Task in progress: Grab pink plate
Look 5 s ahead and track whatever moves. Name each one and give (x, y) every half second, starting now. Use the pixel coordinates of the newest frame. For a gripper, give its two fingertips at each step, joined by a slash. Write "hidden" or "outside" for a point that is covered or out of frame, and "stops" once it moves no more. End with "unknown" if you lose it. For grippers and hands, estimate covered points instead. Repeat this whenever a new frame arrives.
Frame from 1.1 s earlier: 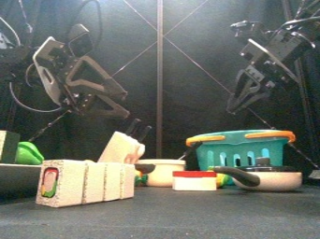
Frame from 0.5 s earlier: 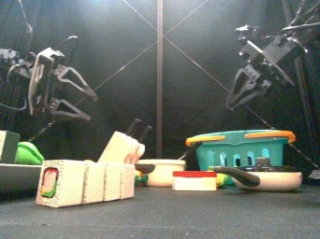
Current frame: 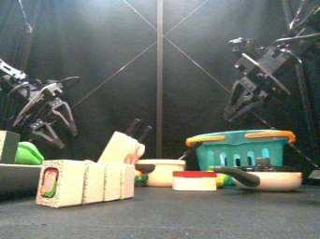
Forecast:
left gripper: (75, 134)/(63, 147) (54, 145)/(38, 152) (37, 155)/(22, 159) (28, 163)/(13, 166) (27, 168)/(11, 172) (27, 169)/(12, 173) (26, 170)/(12, 174) (26, 169)/(13, 175) (27, 167)/(15, 176) (27, 161)/(18, 175) (28, 160)/(19, 172)
right gripper: (225, 118)/(230, 120) (225, 121)/(230, 123) (223, 128)/(227, 131) (222, 130)/(227, 133) (222, 131)/(227, 134) (222, 132)/(227, 135) (222, 133)/(227, 135) (223, 134)/(228, 136) stops

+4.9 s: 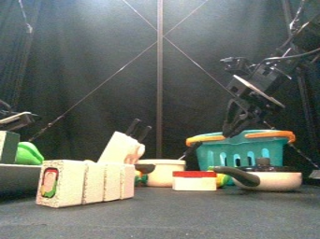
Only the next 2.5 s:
pink plate: hidden hidden hidden (51, 162) (53, 157) (57, 149)
left gripper: (27, 161)/(18, 174) (28, 155)/(21, 168) (27, 156)/(25, 161) (30, 151)/(28, 156) (34, 145)/(32, 150) (39, 139)/(36, 144)

